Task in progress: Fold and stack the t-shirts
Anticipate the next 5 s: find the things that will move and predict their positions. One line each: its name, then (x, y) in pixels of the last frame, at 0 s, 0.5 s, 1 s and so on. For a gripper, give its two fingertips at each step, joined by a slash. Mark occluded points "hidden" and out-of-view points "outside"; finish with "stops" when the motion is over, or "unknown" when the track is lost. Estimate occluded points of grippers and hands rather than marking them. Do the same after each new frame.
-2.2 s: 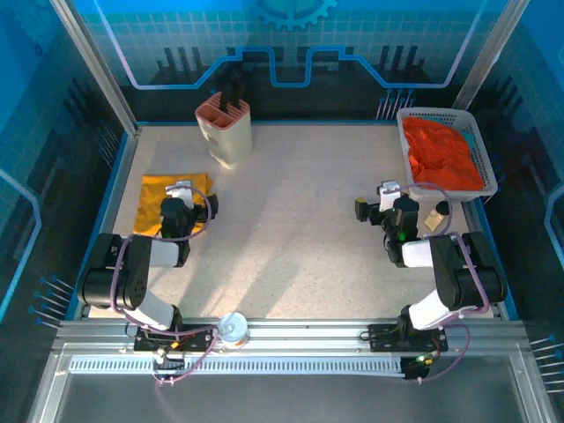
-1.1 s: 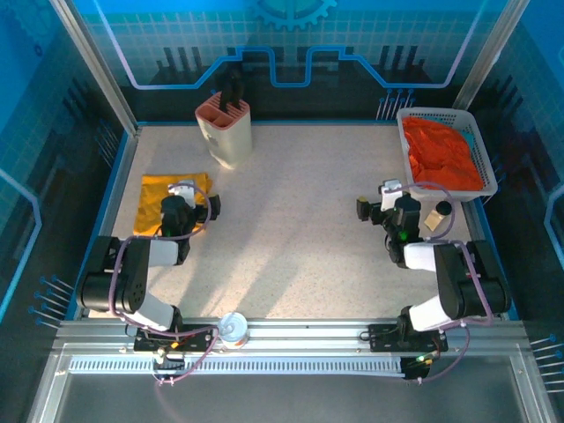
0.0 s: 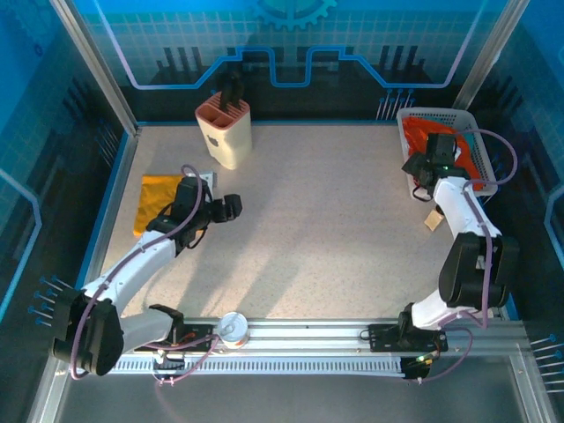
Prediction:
orange t-shirt: (440, 155) (440, 155) (440, 155) (439, 152) (419, 154) (368, 171) (316, 187) (308, 201) (302, 214) (298, 225) (298, 225)
robot's left gripper: (211, 203)/(236, 201) (213, 211)/(237, 208) (216, 214)/(240, 211) (219, 216)/(243, 212) (222, 209)/(246, 205) (221, 206)/(246, 202) (209, 208)/(235, 200) (205, 210)/(230, 202) (208, 218)/(232, 209) (225, 231)/(248, 220) (234, 224)/(256, 208)
robot's right gripper: (414, 166)/(433, 179) (419, 169)/(428, 176) (430, 167)/(430, 167) (433, 148)/(433, 148) (389, 136)/(389, 136) (328, 130)/(329, 130) (274, 154)/(274, 154) (255, 212)/(263, 206) (267, 216)/(295, 203) (298, 206)/(327, 201) (312, 210)/(340, 210)

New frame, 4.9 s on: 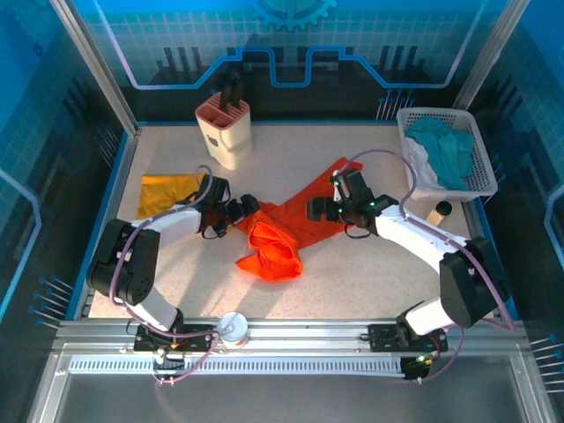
orange t-shirt: (298, 225) (298, 225) (298, 224) (297, 223) (297, 222) (295, 214) (295, 211) (298, 208) stops
robot's left gripper: (234, 225)/(256, 210) (245, 216)/(262, 202) (233, 221)/(253, 211) (247, 223)/(262, 211) (258, 213)/(258, 212) (257, 189)/(257, 189) (254, 177)/(256, 177) (249, 158)/(252, 158) (242, 147)/(253, 148) (237, 168)/(254, 168) (226, 212)/(244, 208)
robot's right gripper: (312, 210)/(340, 210) (314, 210)/(340, 212) (315, 210)/(341, 213) (316, 210)/(342, 213) (321, 210)/(341, 213) (330, 220)/(344, 224) (342, 223)/(342, 223) (353, 231)/(353, 231) (361, 230)/(363, 231) (356, 184)/(383, 195) (364, 173)/(382, 182)

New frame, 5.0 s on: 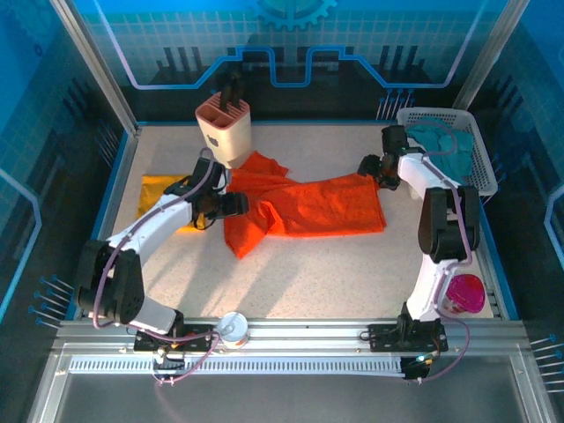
orange t-shirt: (294, 205) (294, 205) (289, 206) (285, 209) (279, 212) (279, 212) (279, 212) (279, 212) (277, 213) (269, 214) (272, 219)
robot's left gripper: (227, 210)/(244, 207) (223, 224)/(240, 221) (226, 221)/(243, 217) (228, 216)/(245, 212) (230, 216)/(246, 212) (231, 215)/(248, 211) (232, 216)/(249, 212) (232, 216)/(249, 212) (232, 216)/(248, 212) (220, 213)/(236, 207) (221, 213)/(237, 208)
robot's right gripper: (364, 173)/(382, 182) (365, 185)/(372, 189) (363, 189)/(363, 189) (331, 223)/(331, 223) (316, 245)/(335, 240) (338, 235)/(350, 237) (331, 246)/(344, 250) (328, 243)/(337, 248) (327, 233)/(327, 233) (281, 256)/(281, 256) (289, 257)/(300, 248)

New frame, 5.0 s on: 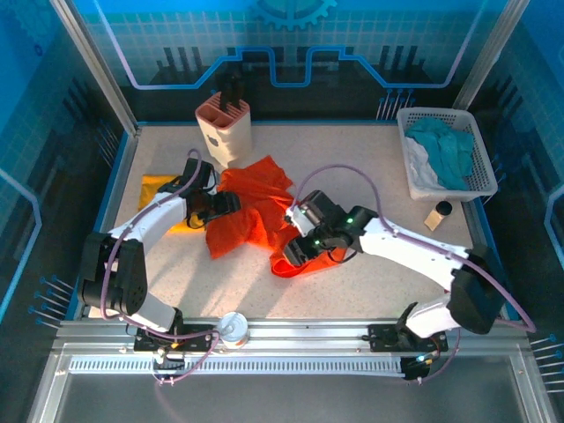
orange t-shirt: (272, 219) (272, 219) (272, 219) (272, 219) (272, 219) (272, 219) (273, 219) (281, 213) (292, 203) (300, 196) (303, 194)
robot's left gripper: (221, 213)/(237, 208) (222, 213)/(237, 207) (222, 215)/(237, 209) (222, 215)/(238, 209) (222, 215)/(238, 209) (222, 215)/(238, 209) (222, 215)/(238, 209) (222, 215)/(238, 209) (222, 215)/(238, 209) (222, 219)/(237, 214) (231, 240)/(246, 234)
robot's right gripper: (289, 256)/(301, 247) (306, 258)/(319, 261) (295, 260)/(310, 268) (292, 259)/(304, 267) (290, 260)/(299, 267) (289, 263)/(297, 270) (294, 265)/(294, 266) (317, 229)/(317, 229) (360, 160)/(360, 160) (374, 132)/(377, 133) (352, 159)/(379, 169)

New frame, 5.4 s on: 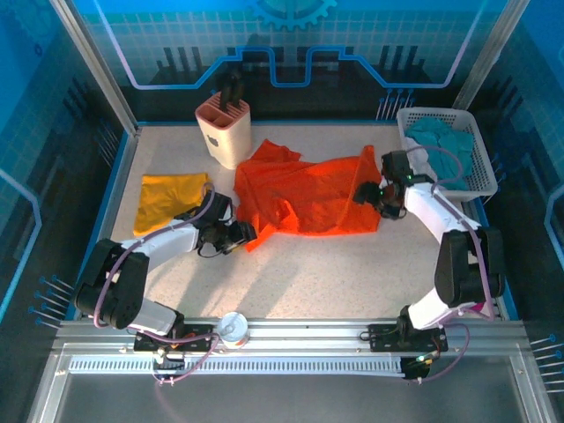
orange t-shirt: (305, 192) (305, 192) (305, 190) (304, 185) stops
robot's left gripper: (241, 245)/(254, 238) (248, 239)/(255, 235) (249, 222)/(249, 221) (233, 175)/(234, 174) (229, 180)/(236, 174) (243, 219)/(253, 215) (258, 232)/(268, 229) (260, 228)/(269, 226) (260, 221)/(269, 219) (261, 221)/(262, 221) (262, 220)/(263, 219)
robot's right gripper: (359, 200)/(380, 210) (359, 224)/(374, 232) (370, 223)/(370, 223) (365, 169)/(365, 169) (351, 166)/(369, 175) (352, 177)/(378, 188) (348, 203)/(372, 212) (354, 203)/(376, 212) (352, 204)/(374, 214) (362, 204)/(382, 216) (379, 204)/(395, 216)

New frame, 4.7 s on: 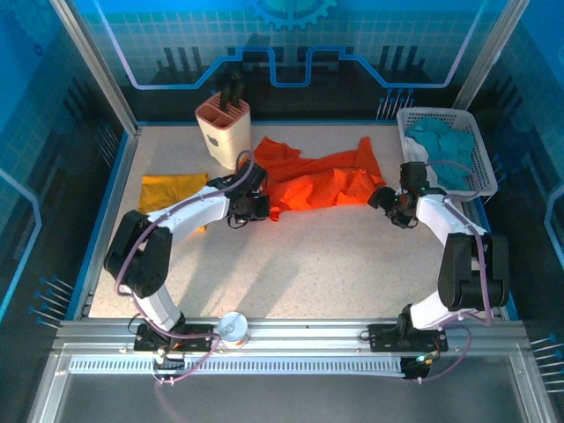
orange t-shirt: (305, 181) (305, 184) (306, 186) (307, 188) (310, 191) (314, 206) (312, 208) (310, 210) (310, 214) (310, 221) (309, 221)
robot's left gripper: (262, 215)/(262, 215) (261, 224)/(261, 224) (259, 228)/(260, 228) (251, 229)/(251, 229) (247, 231)/(247, 231) (246, 243)/(246, 243) (243, 267)/(258, 267) (232, 224)/(243, 221) (237, 254)/(245, 251) (230, 265)/(243, 261) (216, 243)/(230, 238)
robot's right gripper: (373, 204)/(391, 217) (378, 208)/(388, 216) (370, 207)/(380, 215) (371, 209)/(371, 209) (387, 223)/(387, 223) (388, 241)/(395, 244) (371, 224)/(401, 235) (351, 223)/(377, 230) (350, 235)/(373, 245) (363, 235)/(390, 248) (373, 226)/(401, 240)

